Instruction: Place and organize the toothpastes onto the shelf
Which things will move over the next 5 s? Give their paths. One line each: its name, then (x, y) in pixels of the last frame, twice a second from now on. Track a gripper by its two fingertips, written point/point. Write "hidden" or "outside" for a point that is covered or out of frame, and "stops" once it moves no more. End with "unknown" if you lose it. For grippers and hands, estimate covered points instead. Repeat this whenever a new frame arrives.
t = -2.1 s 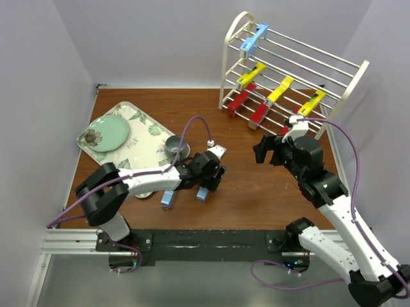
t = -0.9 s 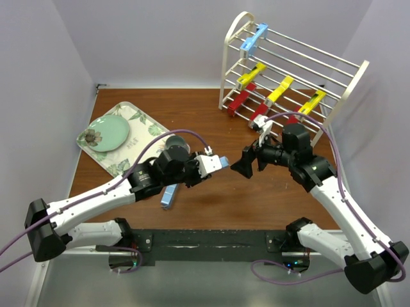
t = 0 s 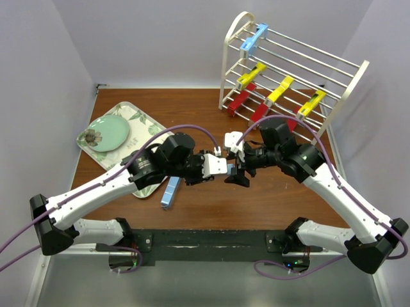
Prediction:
light blue toothpaste box: (213, 169) (214, 169) (213, 156) (237, 102) (269, 51) (281, 38) (283, 48) (288, 51) (288, 53) stops
robot's left gripper: (210, 169)/(211, 178) (211, 168)/(212, 178) (197, 141)/(207, 166) (146, 137)/(172, 147) (137, 148)/(163, 152) (136, 149)/(162, 152) (136, 149)/(162, 153) (138, 149)/(164, 153) (139, 149)/(164, 154) (139, 149)/(165, 154) (147, 158)/(172, 162)
robot's right gripper: (225, 181)/(226, 160) (226, 176)/(227, 167) (227, 171)/(229, 163) (242, 117)/(250, 111) (273, 63)/(284, 64) (273, 53)/(282, 56) (273, 60)/(281, 63) (276, 62)/(284, 66) (276, 61)/(287, 66) (271, 62)/(285, 69) (281, 68)/(309, 79)

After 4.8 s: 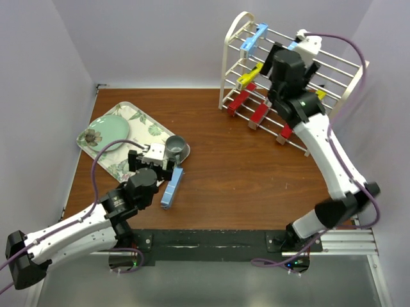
light blue toothpaste box: (172, 188) (172, 188) (172, 188) (173, 189) (186, 193) (201, 186) (214, 177) (214, 177) (214, 175) (214, 169) (230, 124)
robot's left gripper: (143, 153)/(167, 158) (155, 168)/(177, 173) (160, 177)/(175, 180) (167, 185)/(177, 188) (183, 192)/(189, 196) (200, 182)/(203, 190) (210, 175)/(211, 184) (210, 175)/(212, 184) (210, 174)/(211, 184) (203, 155)/(209, 177) (153, 139)/(177, 152)
robot's right gripper: (275, 61)/(299, 72) (276, 105)/(303, 110) (275, 122)/(301, 125) (270, 123)/(297, 125) (260, 129)/(286, 124) (238, 160)/(252, 140) (235, 178)/(239, 154) (223, 189)/(223, 168) (222, 181)/(222, 173) (225, 178)/(226, 170) (238, 137)/(244, 129)

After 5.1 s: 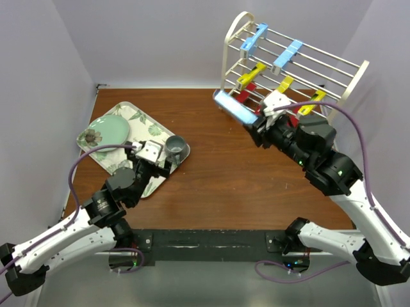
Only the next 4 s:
light blue toothpaste box: (236, 108) (295, 50) hidden hidden hidden hidden (322, 73) stops
robot's left gripper: (147, 142)/(171, 152) (141, 149)/(165, 155) (138, 149)/(164, 155) (139, 149)/(164, 155) (139, 149)/(164, 155) (139, 149)/(164, 155) (118, 144)/(146, 146) (83, 145)/(111, 144) (73, 148)/(101, 145)
robot's right gripper: (245, 123)/(252, 116) (291, 68)/(302, 68) (313, 68)/(323, 71) (314, 77)/(322, 81) (314, 77)/(323, 82) (310, 70)/(332, 83) (326, 94)/(355, 106) (333, 152)/(363, 163) (330, 162)/(359, 173)

